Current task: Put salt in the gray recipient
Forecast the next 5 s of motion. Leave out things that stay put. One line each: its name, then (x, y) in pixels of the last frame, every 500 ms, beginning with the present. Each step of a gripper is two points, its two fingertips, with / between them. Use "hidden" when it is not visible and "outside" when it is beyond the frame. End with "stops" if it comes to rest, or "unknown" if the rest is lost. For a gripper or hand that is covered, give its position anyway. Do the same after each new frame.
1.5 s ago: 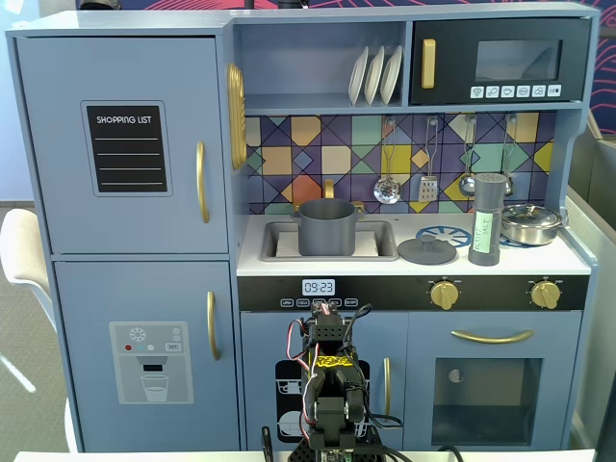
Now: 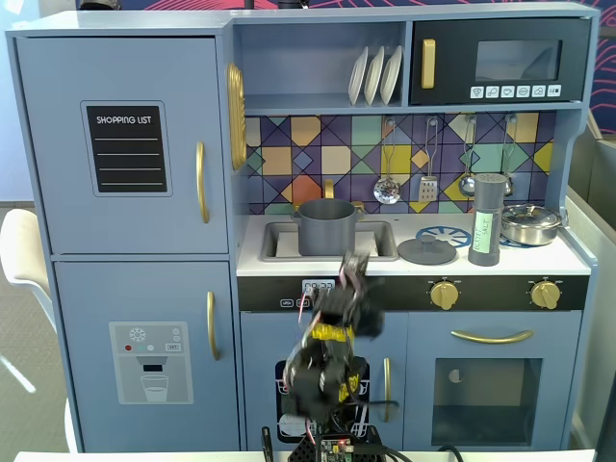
gray salt shaker with green label: (487, 219) (487, 219) (487, 219) (487, 219) (486, 219) (466, 208) (368, 171) (324, 162) (316, 172) (312, 172) (303, 163)
black robot gripper: (364, 291)/(381, 283) (406, 264)/(429, 260) (448, 238)/(477, 238) (475, 219)/(507, 221) (477, 212)/(510, 214) (456, 197)/(485, 201) (365, 157)/(381, 178) (328, 148)/(328, 174) (328, 160)/(309, 182) (326, 161)/(304, 183) (319, 151)/(299, 176)

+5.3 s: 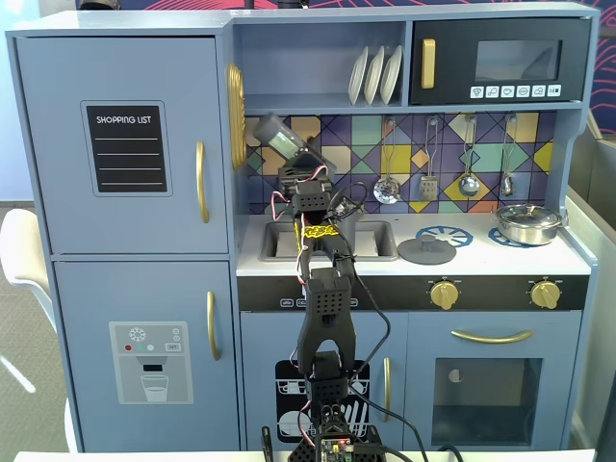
gray salt shaker with green label: (297, 155) (295, 154) (316, 155) (429, 171) (468, 202) (479, 213) (488, 219) stops
black robot gripper: (313, 142)/(295, 169) (311, 141)/(293, 169) (328, 141)/(318, 169) (423, 157)/(448, 179) (455, 192)/(488, 192) (468, 202)/(501, 203) (478, 208)/(512, 211) (479, 210)/(515, 214) (401, 231)/(430, 234) (346, 259)/(366, 261) (340, 284)/(355, 287)

